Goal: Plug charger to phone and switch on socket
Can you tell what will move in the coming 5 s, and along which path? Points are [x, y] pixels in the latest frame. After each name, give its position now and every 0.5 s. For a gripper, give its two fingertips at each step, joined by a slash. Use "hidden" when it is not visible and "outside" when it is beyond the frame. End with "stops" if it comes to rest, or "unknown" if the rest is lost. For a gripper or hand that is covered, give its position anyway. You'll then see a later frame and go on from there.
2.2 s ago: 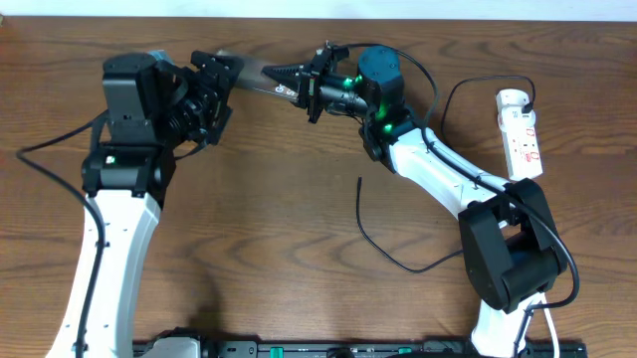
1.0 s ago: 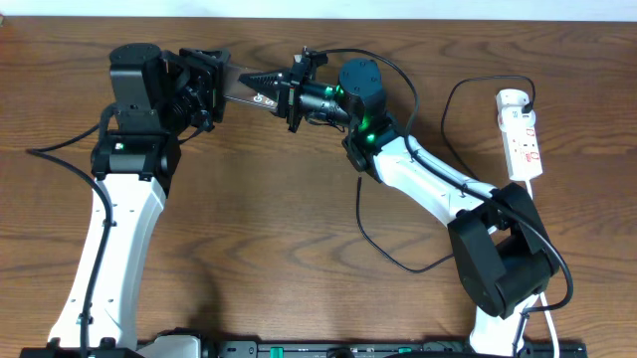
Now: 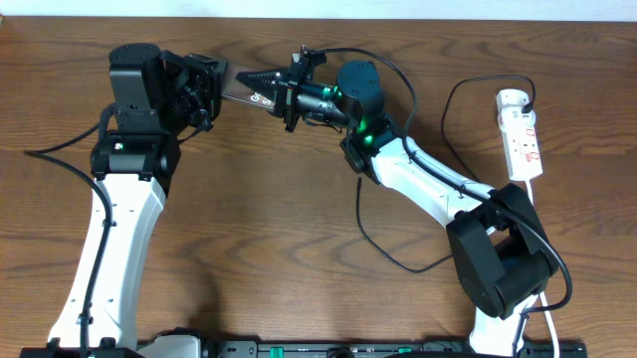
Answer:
Galaxy smartphone: [235, 82] [235, 82] [236, 82] [236, 82] [178, 76] [148, 74] [185, 90] [237, 103] stops
robot's left gripper: [225, 70]/[226, 60] [224, 65]/[224, 63] [223, 66]/[223, 64] [221, 66]/[221, 64] [170, 57]/[170, 55] [148, 47]/[148, 46] [200, 69]/[200, 68] [253, 83]/[253, 83] stops
robot's right gripper: [239, 81]/[239, 82] [238, 81]/[238, 81] [235, 78]/[235, 87] [231, 62]/[230, 110] [241, 60]/[244, 98] [257, 88]/[277, 110] [305, 106]/[351, 111] [346, 170]/[393, 168] [344, 198]/[376, 200] [350, 186]/[376, 190] [348, 193]/[372, 197]

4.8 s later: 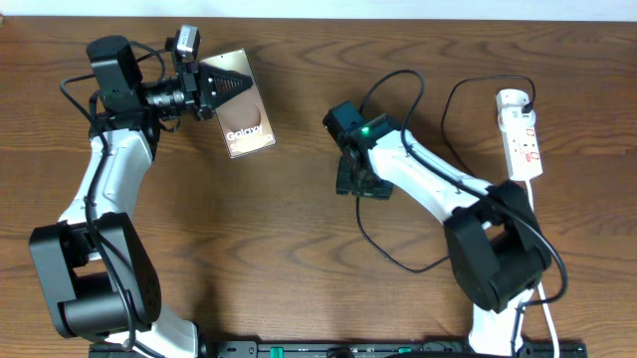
Galaxy smartphone: [237, 103] [237, 103] [237, 103] [237, 103] [237, 103] [237, 103] [229, 101] [204, 91] [193, 79] [197, 72] [201, 68]
black charger cable: [448, 179] [448, 179] [448, 179] [448, 179] [448, 179] [448, 179] [442, 172] [421, 158] [403, 152] [394, 151] [391, 149]
robot's left gripper: [253, 84]/[253, 83] [253, 84]/[253, 83] [253, 84]/[253, 83] [253, 84]/[253, 83] [253, 84]/[253, 83] [253, 84]/[253, 83] [242, 81]/[242, 81] [210, 74]/[210, 74] [204, 53]/[203, 53] [213, 48]/[212, 47] [213, 45]/[213, 45]
robot's right gripper: [349, 190]/[374, 193] [350, 190]/[374, 194] [351, 188]/[372, 191] [352, 191]/[372, 194] [355, 193]/[365, 194] [359, 194]/[359, 194] [345, 180]/[345, 180] [300, 145]/[300, 145] [264, 156]/[264, 156] [255, 150]/[255, 150] [248, 147]/[248, 147]

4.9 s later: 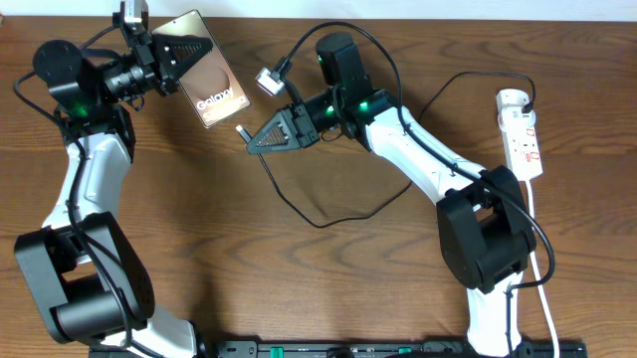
Galaxy smartphone: [201, 69] [200, 67] [199, 62] [200, 60] [203, 60] [205, 59] [207, 57] [208, 56] [210, 58] [211, 60] [203, 64]
robot's left gripper: [213, 46]/[213, 45] [212, 43]/[212, 42] [208, 35]/[208, 34] [208, 35]/[208, 35] [214, 36]/[214, 35] [214, 36]/[214, 36] [217, 35]/[216, 34] [220, 33]/[220, 32] [223, 37]/[223, 36] [224, 37]/[224, 37] [228, 46]/[227, 45]
robot's right gripper: [249, 149]/[249, 149] [247, 146]/[247, 146] [245, 139]/[245, 139] [246, 135]/[246, 135] [246, 132]/[246, 132] [250, 128]/[250, 128] [250, 126]/[250, 126] [251, 125]/[251, 125] [251, 126]/[251, 126] [251, 127]/[251, 127] [251, 119]/[249, 119]

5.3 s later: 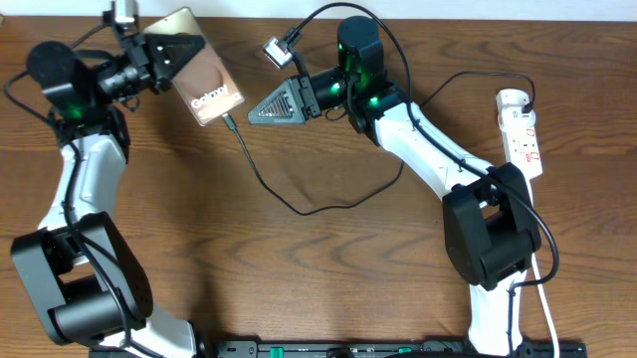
Galaxy smartphone: [194, 67] [190, 118] [188, 156] [190, 175] [204, 186] [221, 188] [222, 197] [223, 207] [223, 212] [228, 211] [237, 209]
black charger cable: [384, 144] [383, 159] [382, 174] [382, 183] [386, 188] [391, 192] [392, 196] [393, 200] [392, 201] [396, 201] [402, 200]
robot's left gripper: [205, 43]/[205, 42] [186, 97]/[186, 96] [190, 141]/[190, 140] [191, 161]/[192, 160] [207, 171]/[208, 170] [226, 177]/[227, 176] [224, 182]/[225, 181] [227, 195]/[228, 194] [226, 201]/[227, 200] [225, 202]/[228, 200] [224, 204]/[236, 195]
robot's right gripper: [252, 118]/[250, 119] [255, 113]/[256, 116] [292, 113]/[312, 127] [361, 123]/[398, 134] [386, 100]/[431, 107] [390, 105]/[437, 112] stops

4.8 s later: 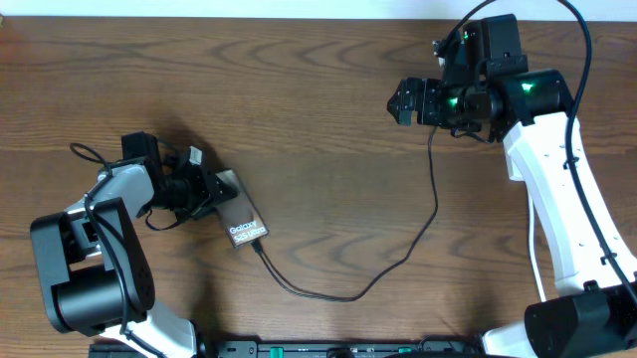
robot's left gripper: [224, 203]/[235, 195] [223, 208]/[242, 191] [220, 214]/[243, 191] [219, 221]/[241, 195] [208, 231]/[234, 204] [175, 184]/[215, 163] [171, 181]/[213, 164] [171, 182]/[213, 163] [172, 184]/[213, 165] stops
robot's right gripper: [390, 106]/[437, 112] [391, 106]/[438, 112] [391, 106]/[438, 112] [391, 106]/[438, 112] [395, 108]/[444, 114] [457, 85]/[511, 98] [613, 42]/outside [604, 81]/[633, 104] [535, 98]/[568, 112] [527, 110]/[559, 125] [511, 117]/[542, 131]

